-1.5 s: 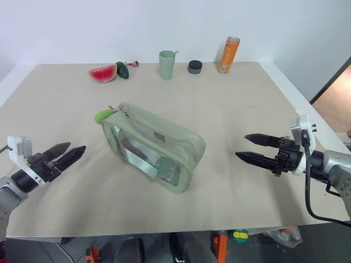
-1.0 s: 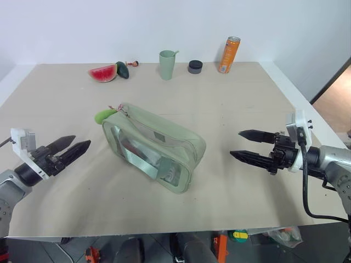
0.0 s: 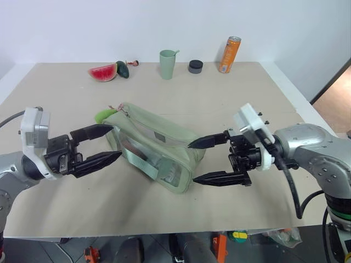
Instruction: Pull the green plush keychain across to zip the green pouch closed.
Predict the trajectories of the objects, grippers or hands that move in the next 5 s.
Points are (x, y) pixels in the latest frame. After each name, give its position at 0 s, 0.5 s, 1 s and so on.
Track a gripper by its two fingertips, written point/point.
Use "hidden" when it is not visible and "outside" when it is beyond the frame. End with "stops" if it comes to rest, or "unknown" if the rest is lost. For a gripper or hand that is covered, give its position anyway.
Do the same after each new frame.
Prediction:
green zippered pouch: (154, 147) (155, 146) (155, 146) (161, 140) (169, 130) (173, 126) (177, 130) (180, 131) stops
green plush keychain: (106, 116) (106, 116) (106, 116) (111, 117) (117, 117) (122, 112) (129, 112) (133, 112) stops
left gripper: (114, 127)/(122, 152) (111, 125)/(120, 150) (108, 124)/(118, 147) (105, 121)/(117, 144) (104, 118)/(115, 139) (99, 114)/(110, 132) (102, 113)/(113, 130) (105, 115)/(115, 133) (112, 114)/(121, 133) (115, 114)/(124, 133) (111, 113)/(120, 131)
right gripper: (188, 146)/(192, 180) (186, 155)/(187, 175) (184, 164)/(182, 170) (194, 153)/(192, 157) (208, 132)/(206, 136) (215, 117)/(210, 132) (207, 121)/(210, 150) (223, 119)/(227, 150) (229, 127)/(231, 158) (224, 130)/(223, 154) (225, 138)/(222, 143)

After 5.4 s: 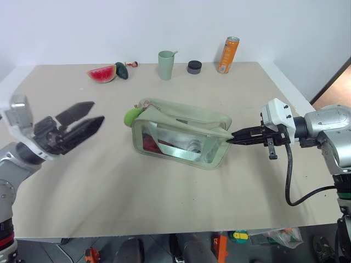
green zippered pouch: (182, 133) (181, 135) (179, 136) (179, 136) (179, 136) (179, 136) (179, 137) (179, 137) (178, 137) (179, 138) (179, 140)
green plush keychain: (133, 117) (132, 123) (130, 126) (130, 126) (131, 121) (147, 110) (152, 111) (154, 113) (155, 113) (155, 116) (155, 121)
left gripper: (94, 102)/(104, 117) (107, 119)/(116, 136) (114, 124)/(123, 140) (123, 130)/(127, 135) (126, 123)/(128, 125) (141, 113)/(143, 116) (149, 116)/(154, 126) (129, 112)/(138, 127) (125, 126)/(135, 143) (136, 134)/(140, 140) (138, 140)/(141, 142)

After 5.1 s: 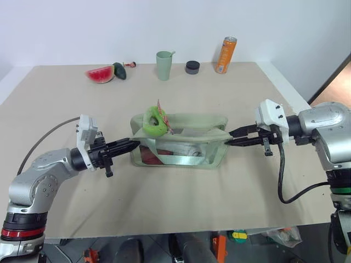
green plush keychain: (155, 122) (155, 123) (156, 124) (156, 123) (156, 123) (156, 123) (157, 124) (159, 123) (176, 124) (211, 137) (237, 146)
left gripper: (138, 141)/(140, 143) (138, 142)/(140, 145) (139, 143)/(141, 145) (138, 142)/(142, 144) (139, 141)/(142, 143) (139, 140)/(142, 143) (139, 140)/(142, 142) (139, 139)/(142, 141) (141, 138)/(144, 141) (144, 139)/(147, 141) (146, 139)/(149, 141)
right gripper: (227, 134)/(224, 143) (239, 98)/(236, 127) (190, 91)/(190, 126) (169, 95)/(174, 131) (153, 100)/(163, 135) (153, 101)/(163, 135) (158, 108)/(166, 133) (166, 114)/(168, 121) (182, 118)/(183, 123) (213, 134)/(213, 139) (236, 146)/(236, 151)

